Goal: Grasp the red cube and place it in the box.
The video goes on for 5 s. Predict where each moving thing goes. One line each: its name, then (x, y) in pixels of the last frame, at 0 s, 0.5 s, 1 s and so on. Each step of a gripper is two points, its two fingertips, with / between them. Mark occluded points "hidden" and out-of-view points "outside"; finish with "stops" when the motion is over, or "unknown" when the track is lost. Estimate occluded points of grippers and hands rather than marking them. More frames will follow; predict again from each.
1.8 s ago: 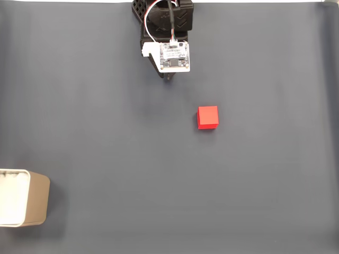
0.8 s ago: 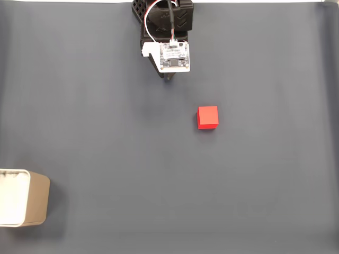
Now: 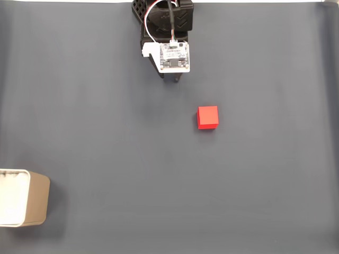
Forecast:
black gripper: (163, 78)/(177, 81) (164, 82)/(188, 83) (177, 81)/(207, 79) (186, 84)/(225, 77) (188, 91)/(232, 85) (190, 102)/(237, 95) (192, 112)/(240, 105) (191, 114)/(238, 107) (188, 115)/(234, 110) (190, 117)/(234, 112) (193, 118)/(229, 114)

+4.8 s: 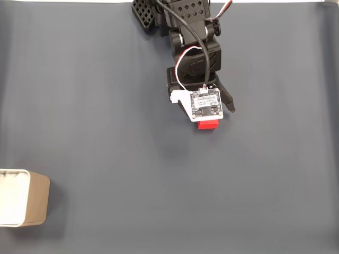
red cube: (208, 117) (208, 117) (204, 119) (204, 116) (184, 127) (142, 146) (100, 164) (65, 175) (37, 184) (15, 194) (3, 198)
black gripper: (192, 118)/(234, 112) (194, 119)/(222, 116) (194, 119)/(214, 117) (193, 117)/(215, 115) (173, 124)/(198, 126) (130, 140)/(158, 149) (88, 154)/(118, 171) (55, 162)/(84, 186) (29, 170)/(56, 196) (8, 179)/(33, 208) (0, 183)/(14, 213)

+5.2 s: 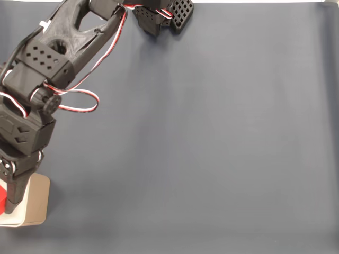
red cube: (0, 198) (0, 195) (0, 192) (0, 194) (3, 198) (16, 196) stops
black gripper: (0, 183)/(8, 214) (0, 179)/(4, 211) (0, 176)/(2, 208) (0, 177)/(4, 209) (0, 177)/(14, 213) (0, 177)/(36, 222) (0, 177)/(22, 216) (0, 177)/(7, 210) (47, 178)/(52, 198) (105, 179)/(113, 184) (151, 147)/(157, 149)

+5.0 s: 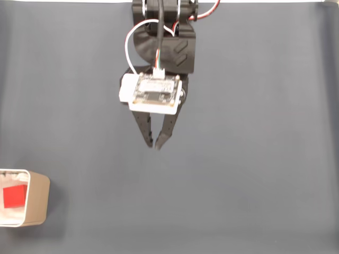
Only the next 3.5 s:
black gripper: (151, 147)/(157, 149) (159, 117)/(166, 119) (162, 106)/(168, 107) (163, 96)/(169, 97) (162, 87)/(167, 88) (161, 77)/(166, 79) stops

